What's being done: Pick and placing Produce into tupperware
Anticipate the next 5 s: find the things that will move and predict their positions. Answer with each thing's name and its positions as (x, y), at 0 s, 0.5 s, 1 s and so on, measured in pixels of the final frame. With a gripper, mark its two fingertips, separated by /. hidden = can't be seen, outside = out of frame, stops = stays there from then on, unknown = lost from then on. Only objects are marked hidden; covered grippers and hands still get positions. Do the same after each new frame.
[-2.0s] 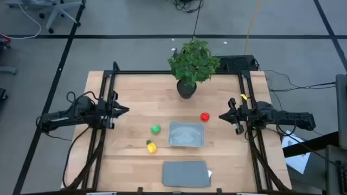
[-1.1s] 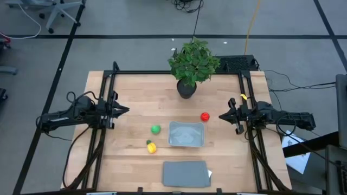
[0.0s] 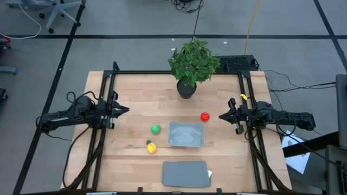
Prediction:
robot's right gripper: (218, 118)/(218, 118) (218, 118)/(218, 118) (218, 118)/(218, 118) (218, 118)/(218, 118) (218, 118)/(218, 118) (218, 118)/(218, 118) (220, 114)/(220, 114) (216, 110)/(216, 110) (210, 105)/(210, 105) (206, 99)/(206, 99) (204, 103)/(204, 103)

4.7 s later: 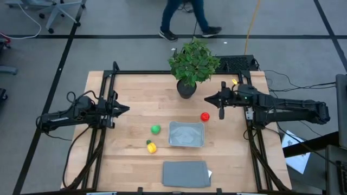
robot's right gripper: (205, 99)/(205, 99) (204, 104)/(204, 104) (206, 105)/(206, 105) (209, 106)/(209, 106) (211, 107)/(211, 107) (211, 112)/(211, 112) (205, 111)/(205, 111) (205, 112)/(205, 112) (205, 106)/(205, 106) (205, 109)/(205, 109) (207, 115)/(203, 107)

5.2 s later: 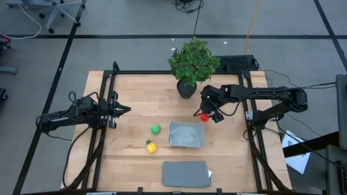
robot's right gripper: (206, 117)/(201, 106) (207, 121)/(202, 110) (207, 121)/(203, 110) (206, 121)/(202, 110) (206, 124)/(203, 114) (205, 124)/(202, 114) (205, 123)/(202, 115) (205, 124)/(202, 116) (205, 122)/(202, 115) (203, 120)/(200, 112) (202, 121)/(198, 113)

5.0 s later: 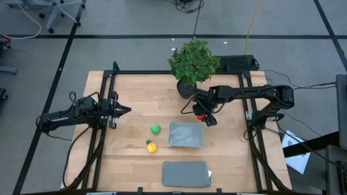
red toy tomato: (201, 116) (200, 114) (199, 115) (193, 116) (190, 122) (182, 126) (180, 130) (179, 131) (179, 131) hidden hidden
robot's right gripper: (202, 121)/(198, 113) (201, 120)/(198, 112) (200, 120)/(197, 112) (193, 120)/(191, 112) (190, 127)/(187, 118) (182, 131)/(179, 122) (181, 135)/(178, 127) (179, 136)/(177, 128) stops

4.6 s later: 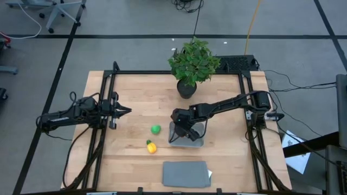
robot's right gripper: (181, 136)/(175, 129) (182, 136)/(175, 130) (182, 137)/(175, 131) (182, 136)/(175, 131) (182, 137)/(175, 130) (182, 136)/(175, 129) (182, 134)/(175, 127) (182, 133)/(176, 125) (181, 129)/(178, 123) (179, 126)/(179, 126) (179, 126)/(179, 126)

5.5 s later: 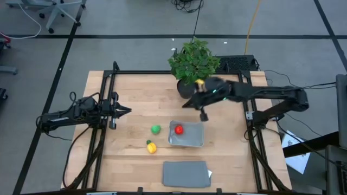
robot's left gripper: (131, 110)/(131, 111) (131, 110)/(131, 111) (131, 110)/(131, 111) (131, 110)/(131, 111) (130, 108)/(130, 110) (129, 104)/(129, 105) (136, 100)/(136, 101) (146, 101)/(145, 102) (153, 108)/(153, 110) (154, 115)/(154, 117) (161, 115)/(161, 116)
robot's right gripper: (183, 107)/(183, 107) (206, 98)/(206, 98) (214, 105)/(214, 105) (215, 108)/(215, 108) (213, 112)/(213, 112) stops

